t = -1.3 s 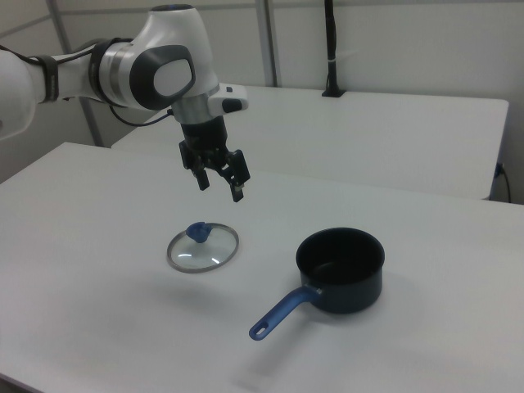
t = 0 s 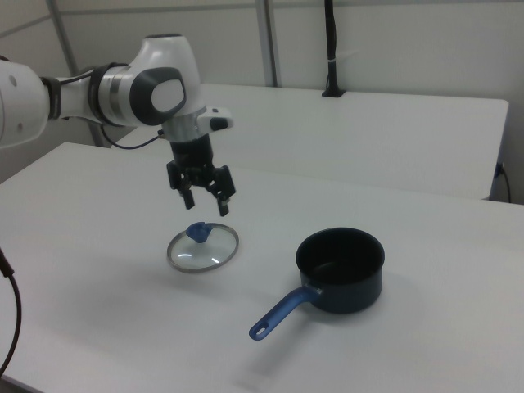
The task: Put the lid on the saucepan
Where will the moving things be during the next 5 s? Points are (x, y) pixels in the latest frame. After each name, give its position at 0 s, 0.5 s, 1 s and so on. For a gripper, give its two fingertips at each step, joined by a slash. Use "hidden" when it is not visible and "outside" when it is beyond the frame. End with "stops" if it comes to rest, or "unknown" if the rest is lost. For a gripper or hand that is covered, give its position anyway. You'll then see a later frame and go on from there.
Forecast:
glass lid with blue knob: (203, 246) (203, 246) (201, 246) (198, 245) (229, 235) (264, 224) (293, 221) (311, 235) (329, 250) (337, 256) (337, 256)
gripper: (226, 214)/(195, 208) (210, 223)/(183, 214) (211, 239)/(185, 229) (208, 238)/(188, 230) (218, 223)/(200, 216) (253, 201)/(234, 193) (311, 217)/(291, 206) (346, 240)/(325, 228) (352, 248)/(329, 236) (352, 250)/(330, 238) (358, 247)/(325, 230)

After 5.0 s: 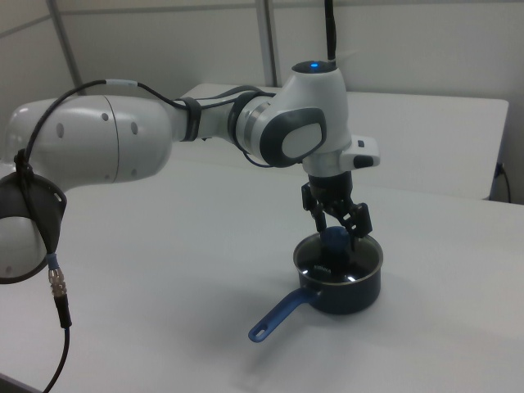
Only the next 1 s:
gripper: (357, 249)/(325, 232) (314, 210)/(280, 196) (246, 191)/(213, 181)

